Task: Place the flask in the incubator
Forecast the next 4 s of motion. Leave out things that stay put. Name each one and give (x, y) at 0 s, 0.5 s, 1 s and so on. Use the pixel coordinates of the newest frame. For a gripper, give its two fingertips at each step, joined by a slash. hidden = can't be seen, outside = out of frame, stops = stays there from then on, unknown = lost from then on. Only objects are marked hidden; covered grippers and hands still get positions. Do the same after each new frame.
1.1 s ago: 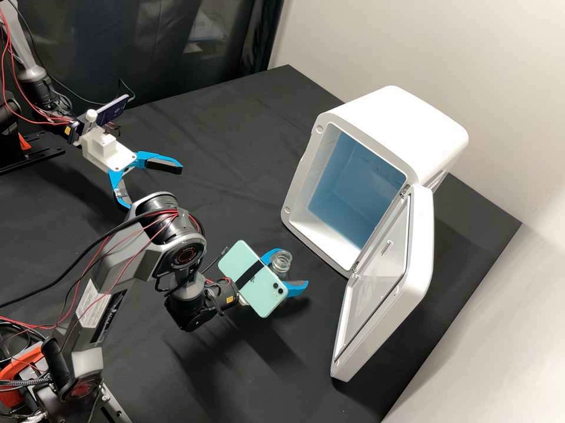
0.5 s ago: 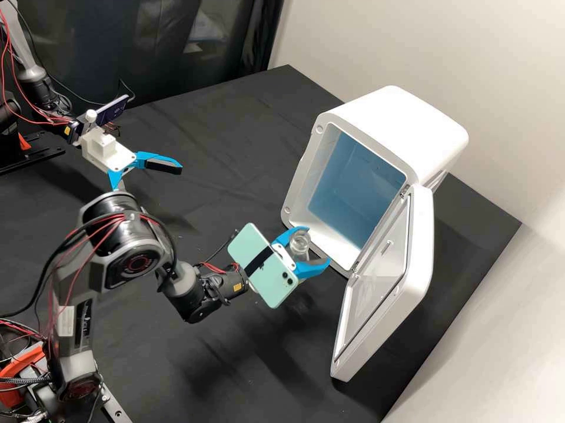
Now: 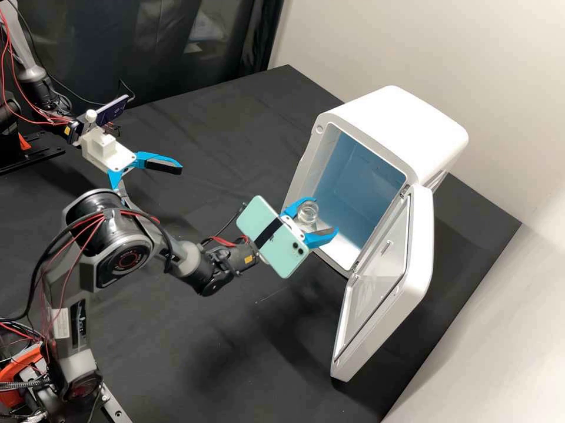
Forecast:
clear glass flask: (302, 231) (331, 216) (346, 204) (349, 195) (347, 197) (343, 203) (339, 209) (340, 213) (341, 214)
right gripper: (316, 200)/(338, 231) (341, 190)/(364, 219) (354, 182)/(377, 209) (356, 175)/(378, 202) (354, 178)/(376, 205) (352, 185)/(374, 212) (349, 191)/(371, 219) (343, 187)/(372, 226) (338, 182)/(374, 231)

